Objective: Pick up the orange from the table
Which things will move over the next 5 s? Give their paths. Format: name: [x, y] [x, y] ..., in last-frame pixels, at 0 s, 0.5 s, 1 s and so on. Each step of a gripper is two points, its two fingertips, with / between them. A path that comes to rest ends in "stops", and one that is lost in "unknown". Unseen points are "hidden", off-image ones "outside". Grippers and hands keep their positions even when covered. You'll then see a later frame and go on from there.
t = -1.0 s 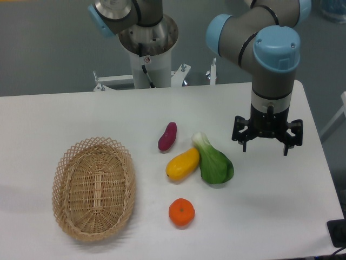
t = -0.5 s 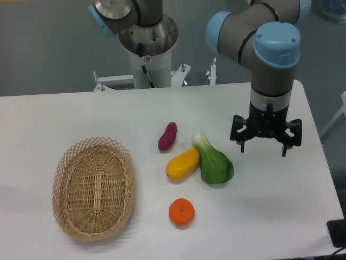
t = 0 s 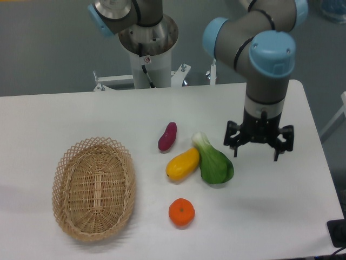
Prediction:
orange: [182, 212] [182, 212] [182, 212] [182, 212] [182, 212] [182, 212] [180, 212] [187, 209] [219, 195] [268, 145] [275, 133]
gripper: [275, 157]/[239, 153] [236, 192]/[203, 189] [219, 206]/[187, 203] [203, 205]/[173, 203] [195, 211]/[165, 208] [195, 212]/[165, 209] [191, 213]/[169, 211] [190, 213]/[172, 211] [228, 198]/[208, 195] [278, 149]/[257, 143] [285, 137]/[264, 131]

